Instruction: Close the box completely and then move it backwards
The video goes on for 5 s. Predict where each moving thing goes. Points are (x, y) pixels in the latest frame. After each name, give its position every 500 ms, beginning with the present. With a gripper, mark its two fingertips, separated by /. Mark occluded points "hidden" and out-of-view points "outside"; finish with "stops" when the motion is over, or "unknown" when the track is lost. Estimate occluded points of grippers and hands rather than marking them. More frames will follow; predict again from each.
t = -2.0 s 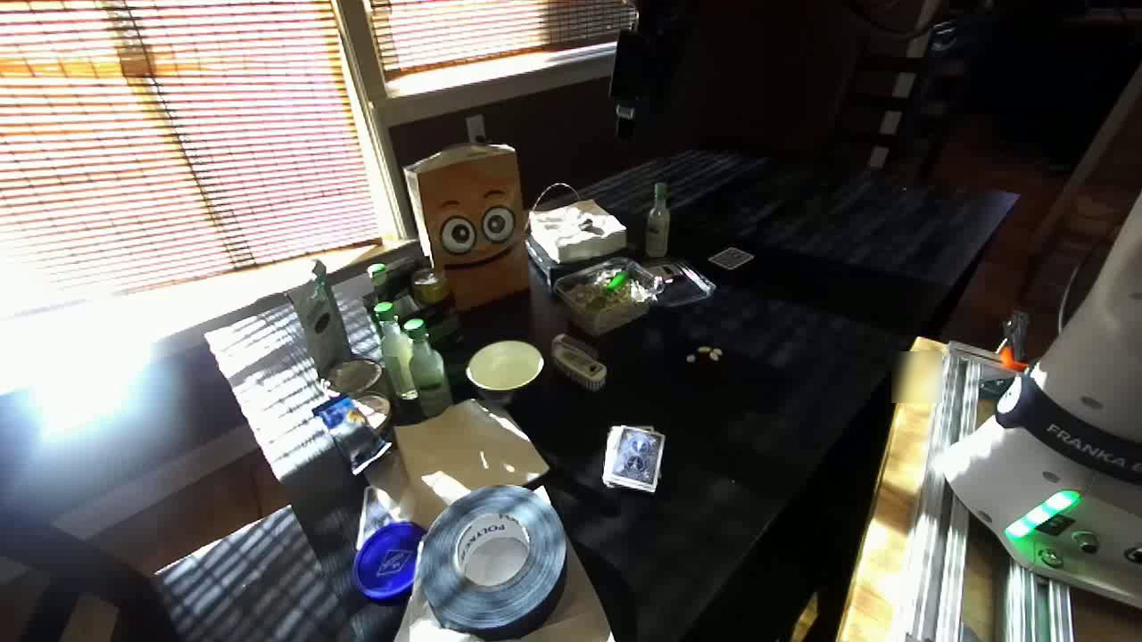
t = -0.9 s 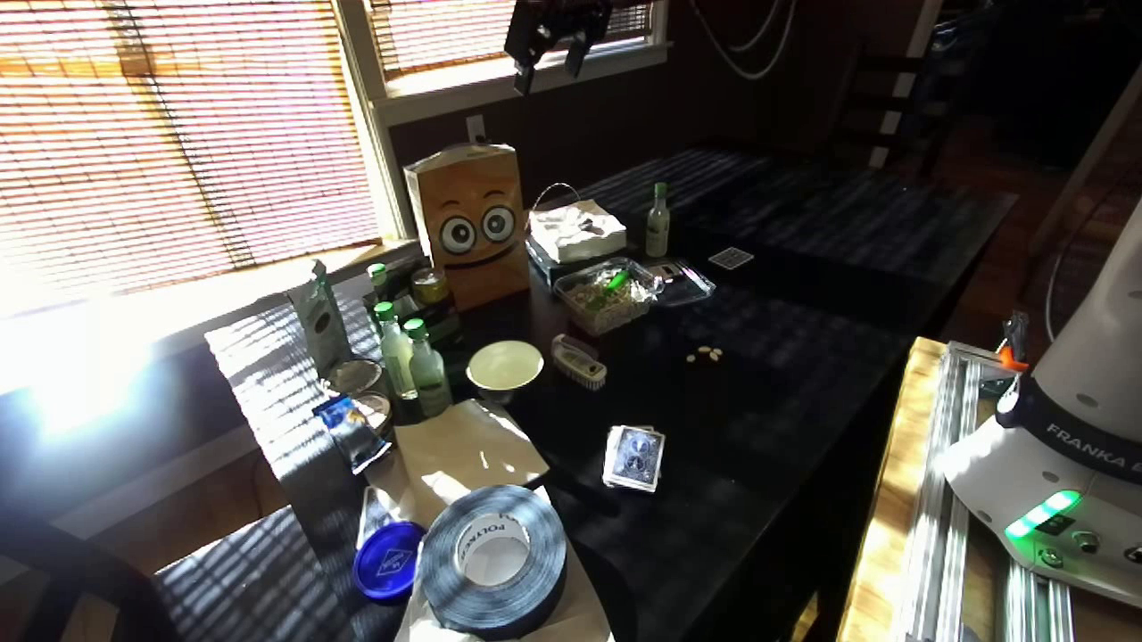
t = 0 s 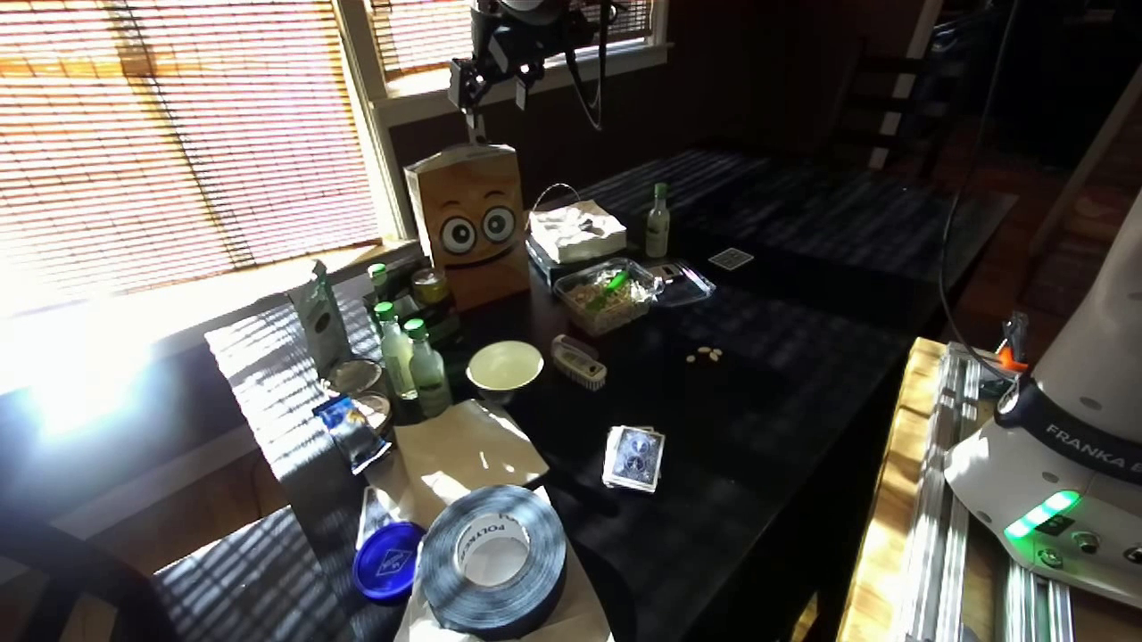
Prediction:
gripper: (520, 104)/(474, 122) (513, 107)/(464, 120) (510, 114)/(462, 130) (506, 124)/(459, 139) (517, 132)/(471, 149) (518, 148)/(472, 165) (518, 150)/(473, 168) (518, 158)/(473, 174) (516, 155)/(470, 169) (513, 162)/(467, 177) (506, 141)/(458, 152)

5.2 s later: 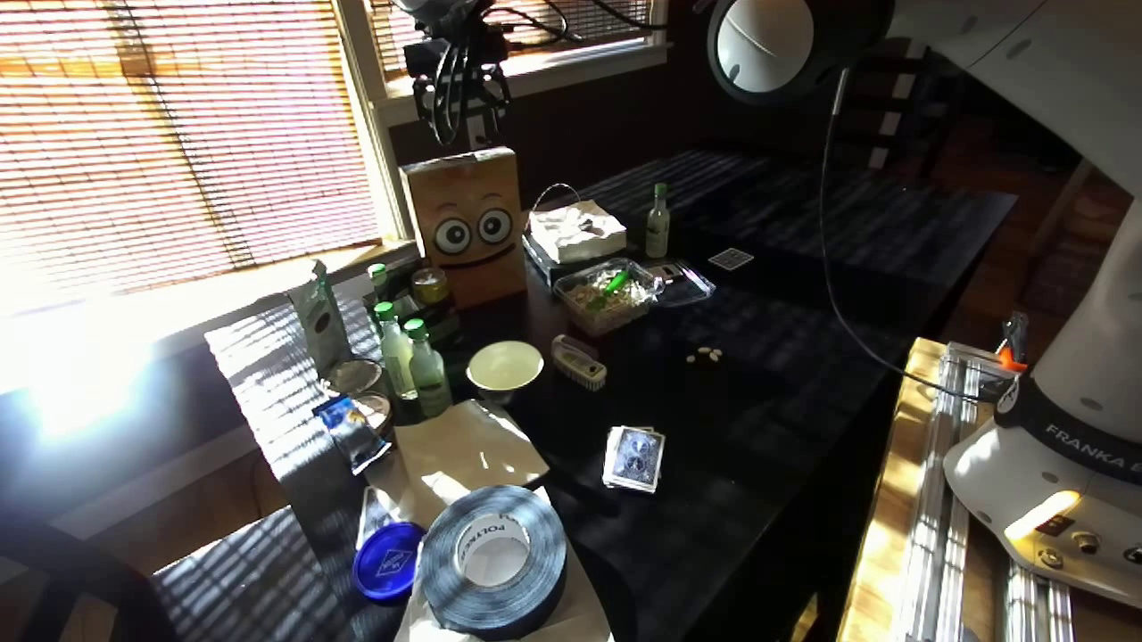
gripper: (498, 127)/(449, 136) (509, 123)/(461, 125) (534, 127)/(489, 130) (586, 125)/(547, 137) (592, 130)/(557, 143) (565, 143)/(541, 146) (528, 148)/(517, 137) (525, 151)/(510, 137) (521, 156)/(501, 142) stops

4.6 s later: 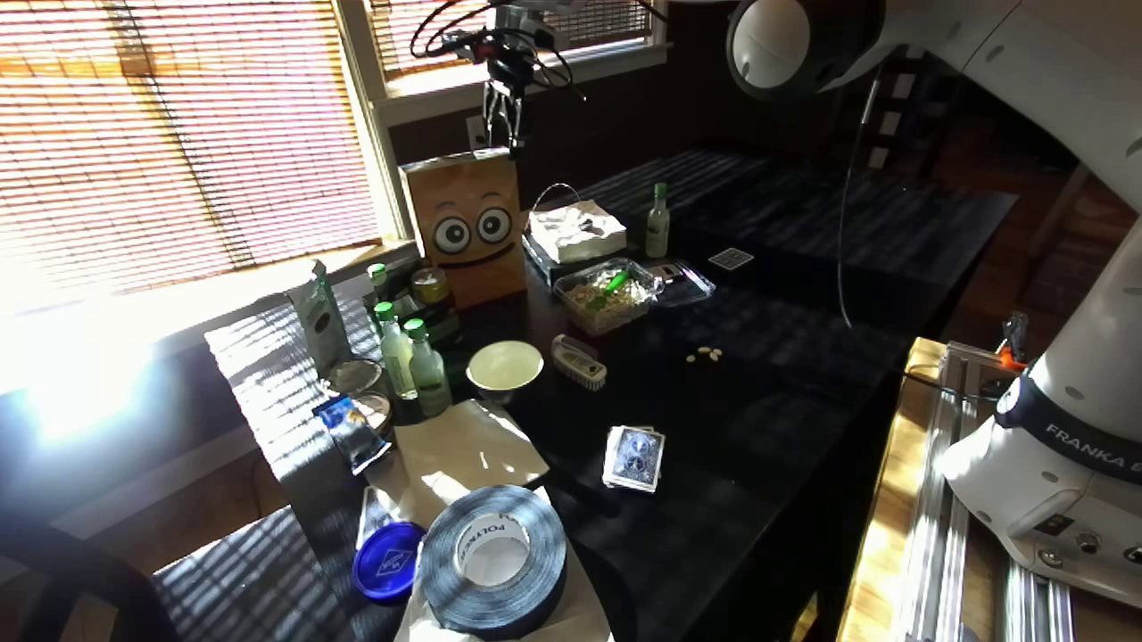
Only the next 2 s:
orange cereal box with smiley face: (466, 230) (466, 230) (466, 230) (480, 214) (485, 164)
gripper: (516, 159)/(499, 146) (517, 160)/(501, 149) (516, 161)/(505, 153) (524, 146)/(515, 138) (531, 92)/(524, 86)

